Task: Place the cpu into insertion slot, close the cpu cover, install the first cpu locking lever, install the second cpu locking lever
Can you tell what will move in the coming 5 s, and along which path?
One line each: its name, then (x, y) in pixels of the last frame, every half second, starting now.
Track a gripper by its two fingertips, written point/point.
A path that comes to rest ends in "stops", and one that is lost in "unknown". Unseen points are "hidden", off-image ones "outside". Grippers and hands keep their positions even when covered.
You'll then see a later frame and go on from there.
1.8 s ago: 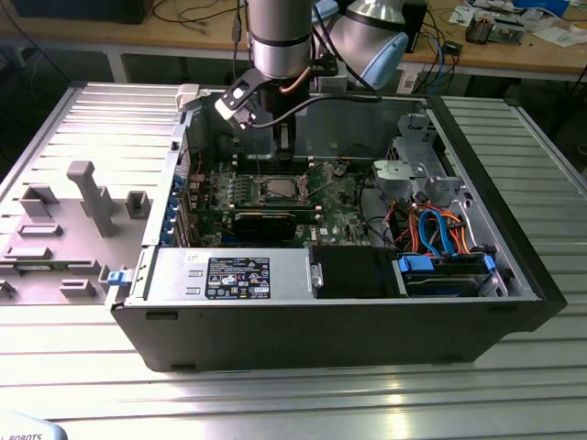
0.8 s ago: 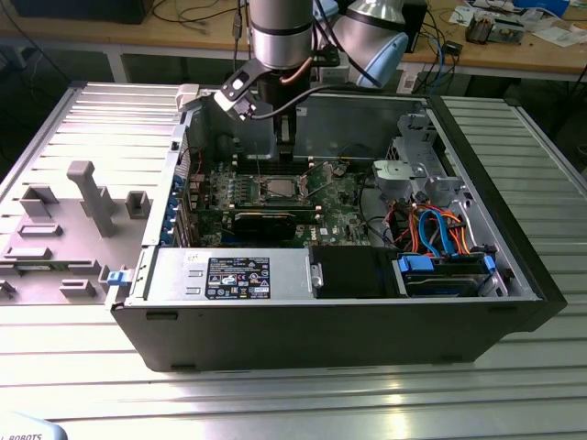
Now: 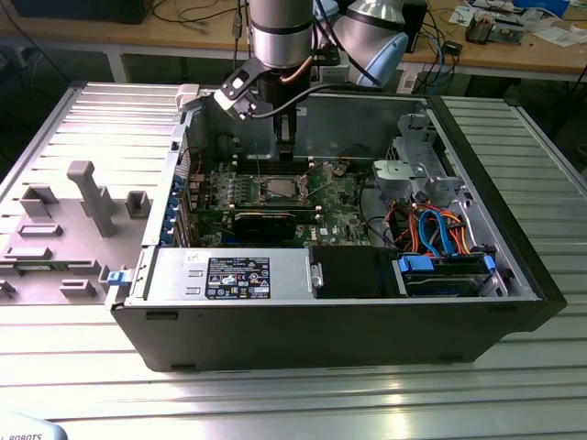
gripper: (286, 159)/(286, 159) (286, 159)/(286, 159) (286, 156)/(286, 156) (287, 152)/(287, 152) (287, 151)/(287, 151) (287, 151)/(287, 151) (287, 151)/(287, 151) (287, 151)/(287, 151) (287, 151)/(287, 151) (287, 148)/(287, 148) (287, 144)/(287, 144)

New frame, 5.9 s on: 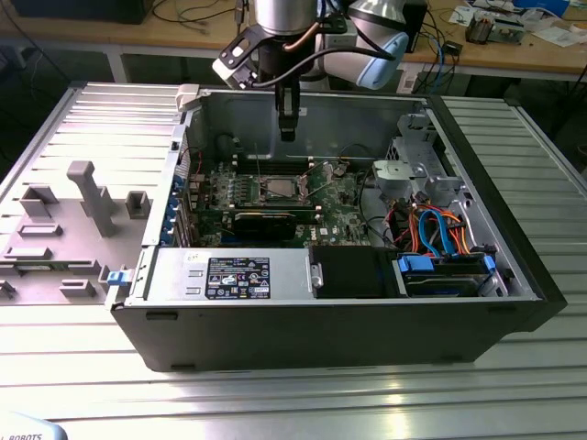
gripper: (288, 139)/(288, 139) (288, 137)/(288, 137) (289, 137)/(289, 137) (293, 138)/(293, 138) (297, 141)/(297, 141) (302, 142)/(302, 142) (303, 142)/(303, 142) stops

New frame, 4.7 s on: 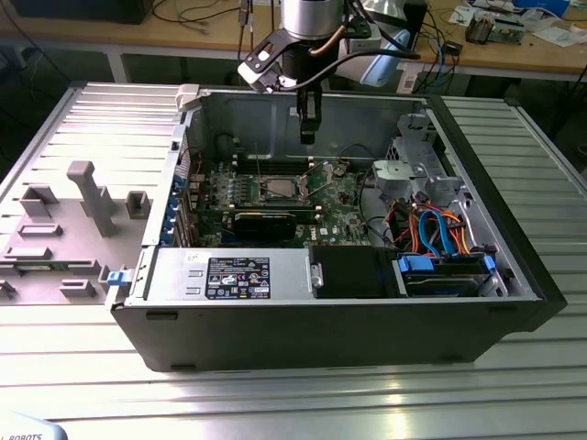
gripper: (307, 142)/(307, 142) (308, 142)/(308, 142) (309, 142)/(309, 142) (310, 142)/(310, 142) (311, 142)/(311, 142) (313, 142)/(312, 142) (313, 143)/(313, 142) (313, 143)/(313, 142) (314, 143)/(314, 143) (322, 147)/(322, 147) (322, 152)/(322, 152)

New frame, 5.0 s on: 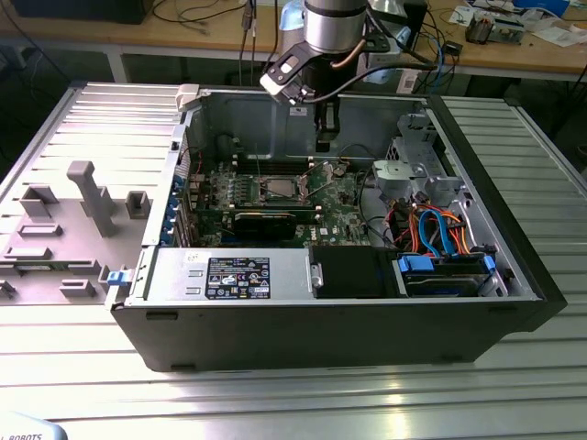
gripper: (322, 152)/(322, 152) (321, 153)/(321, 153) (321, 153)/(321, 153) (321, 153)/(321, 153) (324, 153)/(323, 153) (324, 153)/(324, 153) (324, 153)/(324, 153) (324, 153)/(324, 153) (325, 153)/(325, 153) (334, 155)/(334, 154) (340, 159)/(340, 159)

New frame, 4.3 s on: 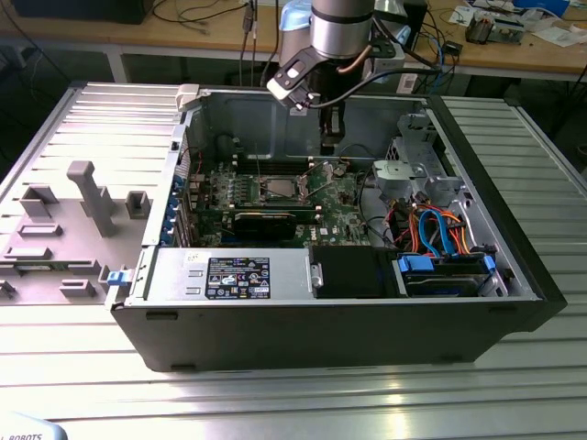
gripper: (328, 153)/(328, 153) (339, 157)/(339, 157) (342, 162)/(342, 161) (342, 164)/(342, 164) (341, 168)/(341, 168) (339, 172)/(339, 172) (331, 172)/(331, 172) stops

